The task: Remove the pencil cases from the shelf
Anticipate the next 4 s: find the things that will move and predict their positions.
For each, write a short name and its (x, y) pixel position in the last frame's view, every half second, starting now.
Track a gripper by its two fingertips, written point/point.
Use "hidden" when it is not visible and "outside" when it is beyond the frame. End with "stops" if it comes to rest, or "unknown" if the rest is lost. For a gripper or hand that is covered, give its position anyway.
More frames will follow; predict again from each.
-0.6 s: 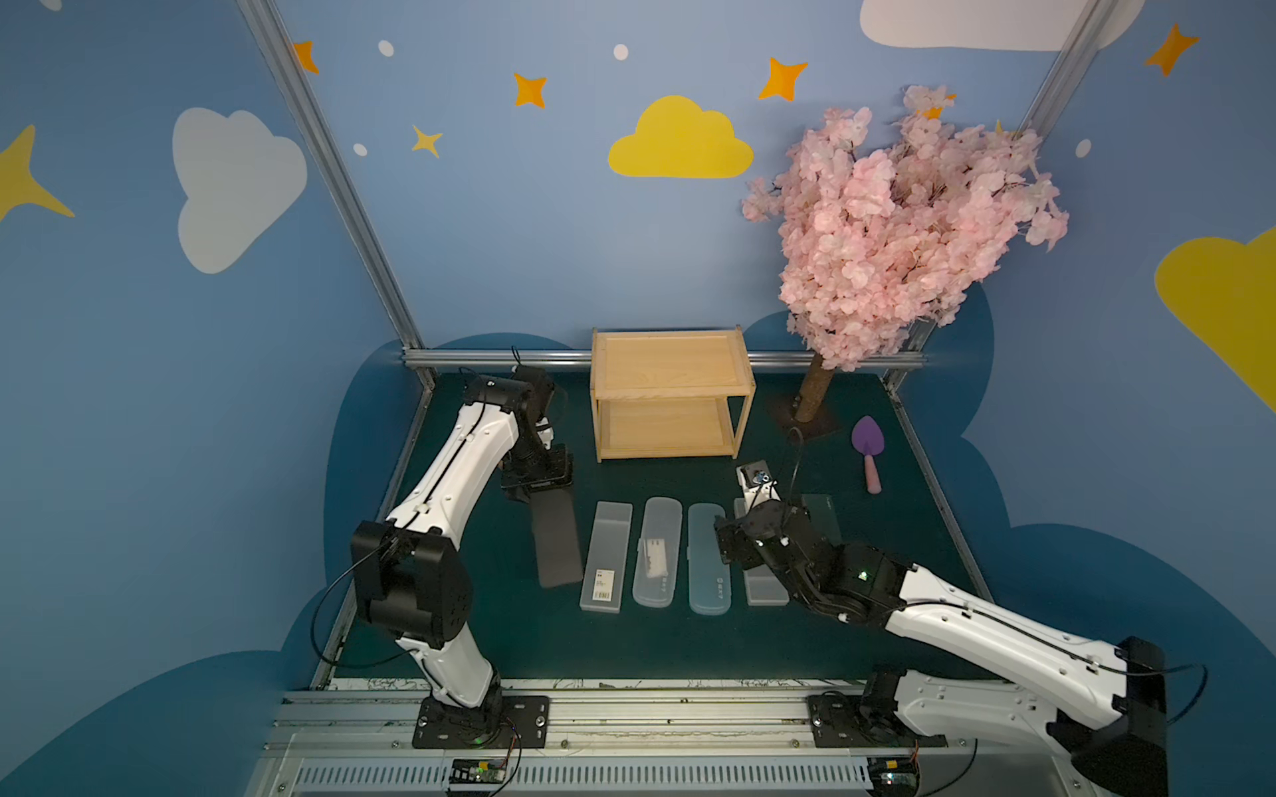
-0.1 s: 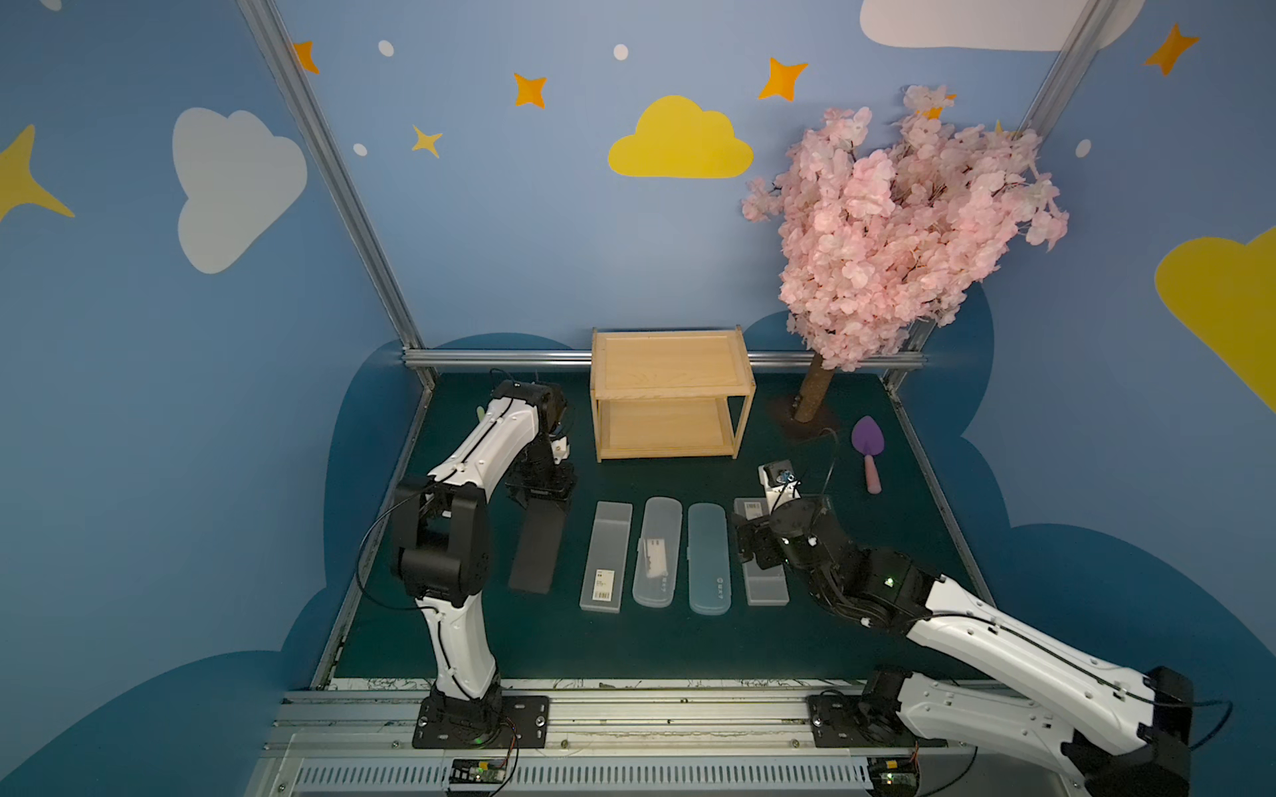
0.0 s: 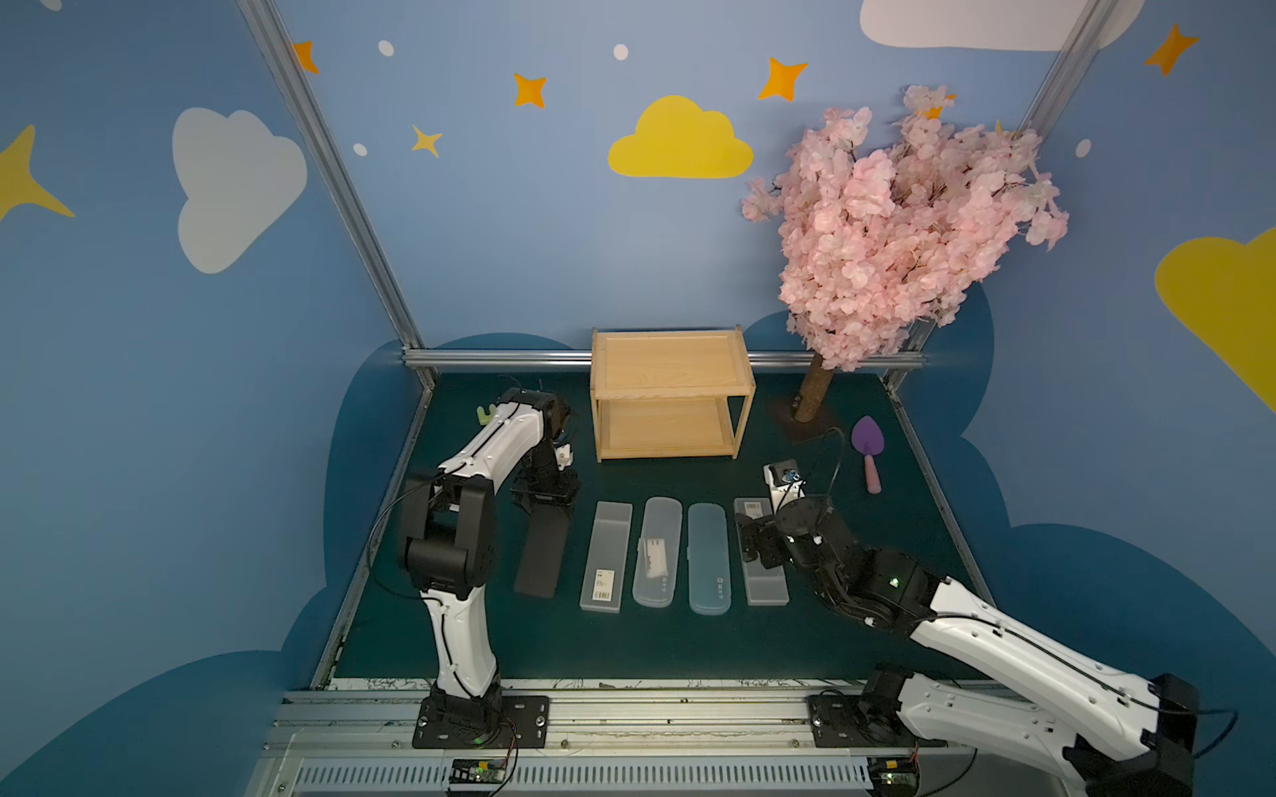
robot's left gripper: (538, 513)/(569, 518) (547, 515)/(577, 517) (539, 504)/(583, 507) (513, 474)/(563, 475) (480, 505)/(528, 499) (483, 482)/(529, 477) (490, 489)/(536, 487) stops
robot's right gripper: (740, 515)/(793, 500) (742, 517)/(795, 503) (743, 521)/(796, 506) (757, 490)/(811, 480) (829, 434)/(883, 443) (841, 480)/(892, 488) (840, 490)/(889, 497) (827, 486)/(873, 488) (800, 492)/(843, 489)

